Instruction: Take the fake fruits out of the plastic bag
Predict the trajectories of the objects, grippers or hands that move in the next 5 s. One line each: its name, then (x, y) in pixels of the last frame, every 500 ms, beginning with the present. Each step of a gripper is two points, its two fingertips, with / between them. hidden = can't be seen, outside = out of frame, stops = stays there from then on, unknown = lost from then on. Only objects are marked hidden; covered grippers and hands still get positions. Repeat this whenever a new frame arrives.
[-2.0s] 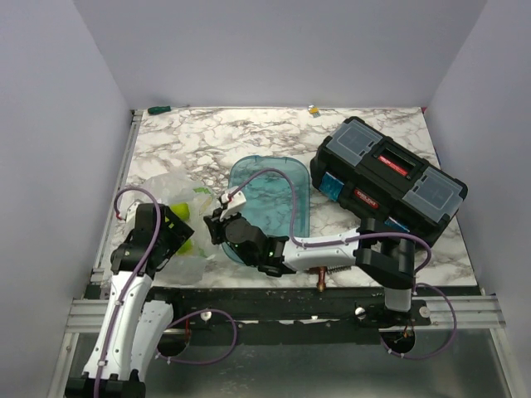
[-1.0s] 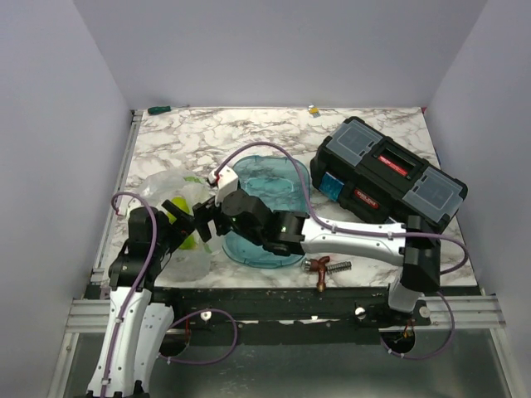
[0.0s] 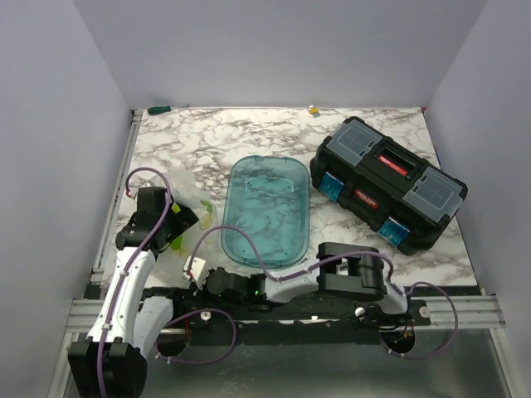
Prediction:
clear plastic bag: (178, 226) (173, 227) (174, 229) (174, 227) (176, 230) (176, 233) (176, 234) (177, 228) (179, 227) (183, 231) (189, 235)
green starfruit: (176, 239) (177, 239) (177, 239) (175, 237) (175, 238) (174, 238) (175, 236) (182, 231) (196, 231) (221, 239) (258, 235)
robot's left gripper: (170, 235)/(194, 217) (165, 237)/(181, 222) (165, 241)/(177, 230) (165, 227)/(176, 219) (167, 230)/(179, 223) (164, 239)/(179, 227) (170, 241)/(180, 232) (171, 233)/(182, 223) (194, 240)/(204, 232) (220, 247)/(229, 242) (254, 242)/(264, 242)
robot's right gripper: (193, 289)/(195, 284) (198, 291)/(201, 286) (196, 290)/(199, 284) (197, 291)/(200, 285) (197, 290)/(200, 284) (199, 291)/(202, 285) (199, 291)/(202, 285) (199, 289)/(202, 284) (198, 286)/(210, 267) (237, 239)/(259, 228) (296, 210)/(322, 208)

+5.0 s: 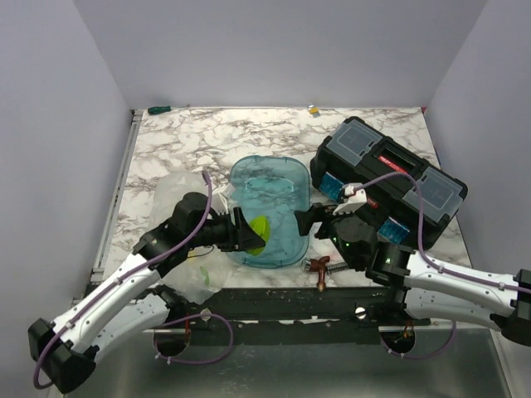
clear plastic bag: (189, 235) (187, 235) (187, 235) (187, 235) (187, 235) (187, 235) (187, 235) (185, 235) (179, 233) (168, 225) (166, 209)
green starfruit: (258, 235) (287, 214) (275, 236) stops
yellow-green pear: hidden hidden (187, 207) (187, 207) hidden (187, 207) (187, 207) hidden (183, 213) (182, 207) (179, 199)
robot's left gripper: (255, 242)/(264, 242) (282, 221)/(294, 222) (270, 239)/(287, 242) (268, 234)/(289, 238) (270, 230)/(287, 239) (234, 257)/(246, 263) (198, 257)/(214, 248) (176, 238)/(190, 222) (173, 228)/(179, 208) (178, 225)/(180, 201) (181, 214)/(184, 190)
robot's right gripper: (297, 210)/(323, 208) (314, 215)/(340, 215) (319, 216)/(344, 217) (318, 217)/(343, 218) (304, 223)/(329, 222) (284, 230)/(308, 226) (264, 236)/(285, 229) (256, 239)/(276, 231) (254, 240)/(273, 231) (252, 241)/(270, 232) (251, 243)/(269, 233)

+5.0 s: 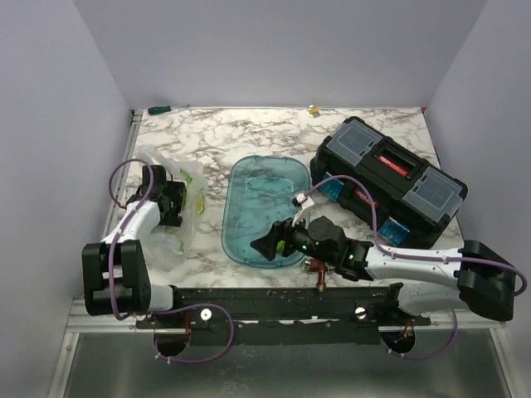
clear plastic bag: (166, 209) (168, 213) (171, 220) (180, 222) (190, 222) (198, 220) (198, 220) (192, 219) (180, 210) (181, 218) (182, 220)
yellow-green pear: (179, 199) (181, 201) (181, 203) hidden hidden hidden hidden (191, 206) (157, 205) (192, 182) (245, 191)
dark green avocado: hidden hidden hidden hidden hidden hidden hidden (183, 217) (171, 212) hidden hidden
robot's left gripper: (181, 215)/(183, 191) (180, 224)/(185, 200) (172, 231)/(180, 205) (180, 226)/(188, 201) (197, 221)/(207, 198) (212, 211)/(224, 188) (215, 201)/(223, 187) (183, 211)/(194, 197) (152, 219)/(166, 205) (184, 187)/(200, 187) (239, 192)/(253, 197)
robot's right gripper: (251, 243)/(269, 233) (200, 231)/(222, 223) (195, 241)/(201, 239) (216, 245)/(216, 245) (221, 252)/(221, 252) (227, 259)/(227, 259) (229, 259)/(229, 259) (223, 255)/(223, 255) (198, 239)/(198, 239) (198, 257)/(203, 254) (232, 241)/(251, 234)

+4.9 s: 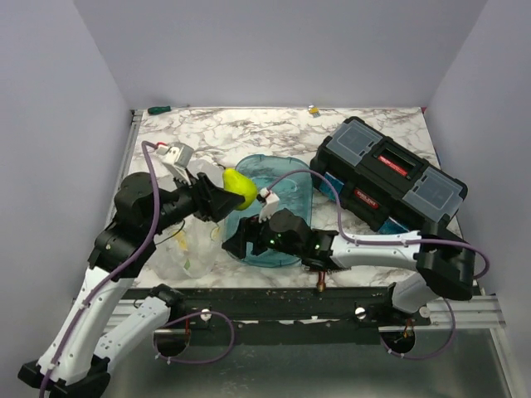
yellow-green pear: (240, 188) (269, 202) (280, 203) (284, 201) (289, 207) (291, 212) stops
robot's left gripper: (230, 191)/(243, 195) (266, 196)/(282, 203) (263, 209)/(280, 214) (277, 196)/(293, 201) (278, 203)/(299, 209) (264, 183)/(289, 193) (214, 208)/(239, 217) (169, 224)/(194, 222) (180, 238)/(206, 233) (188, 242)/(201, 236) (169, 231)/(191, 220)
robot's right gripper: (223, 244)/(241, 237) (288, 227)/(309, 227) (327, 222)/(346, 228) (320, 227)/(340, 231) (318, 227)/(338, 231) (309, 228)/(329, 232) (278, 235)/(299, 233) (209, 233)/(232, 221) (219, 228)/(219, 228) (213, 231)/(213, 231) (214, 233)/(214, 233)

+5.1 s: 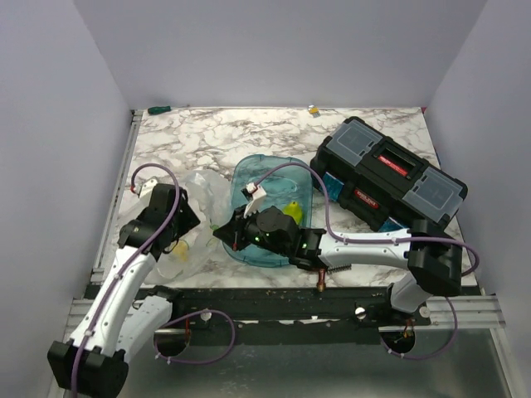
clear plastic bag: (179, 224) (179, 227) (177, 222) (176, 222) (174, 219) (180, 221) (189, 223) (191, 229) (191, 226) (189, 223) (188, 219)
dark green avocado: hidden hidden (172, 226) (171, 225) (171, 217) (177, 207) (188, 209) (192, 221) (192, 216) (195, 210) hidden
robot's left gripper: (172, 232)/(192, 219) (176, 229)/(191, 213) (170, 241)/(189, 221) (166, 241)/(181, 224) (172, 229)/(183, 217) (177, 217)/(191, 209) (197, 222)/(207, 214) (196, 237)/(211, 223) (195, 223)/(206, 214) (201, 212)/(208, 201) (199, 211)/(215, 196)
robot's right gripper: (214, 232)/(214, 232) (212, 232)/(212, 232) (204, 225)/(204, 225) (205, 224)/(205, 224) (208, 222)/(208, 222) (211, 232)/(211, 232) (209, 226)/(209, 226) (212, 227)/(212, 227) stops

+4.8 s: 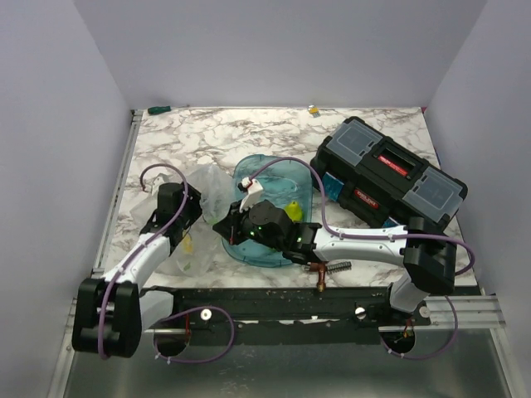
clear plastic bag: (186, 221) (191, 216) (194, 213) (195, 214) (195, 215) (192, 219) (195, 220) (198, 217) (193, 216) (180, 213) (172, 208)
dark green avocado: hidden hidden hidden hidden hidden (207, 217) (206, 231) (209, 237) (203, 222) (195, 208) (215, 215)
robot's left gripper: (195, 211)/(209, 197) (206, 203)/(223, 189) (218, 207)/(233, 196) (215, 214)/(226, 205) (220, 216)/(231, 206) (207, 212)/(220, 203) (202, 220)/(216, 215) (209, 235)/(222, 231) (193, 214)/(207, 212) (190, 202)/(205, 203) (212, 206)/(225, 205)
robot's right gripper: (214, 226)/(214, 226) (217, 228)/(217, 228) (219, 226)/(219, 226) (219, 226)/(219, 226) (220, 226)/(220, 226) (221, 223)/(221, 223) (225, 219)/(225, 219) (232, 205)/(232, 205) (221, 217)/(221, 217) (195, 212)/(200, 211) (237, 201)/(256, 198)

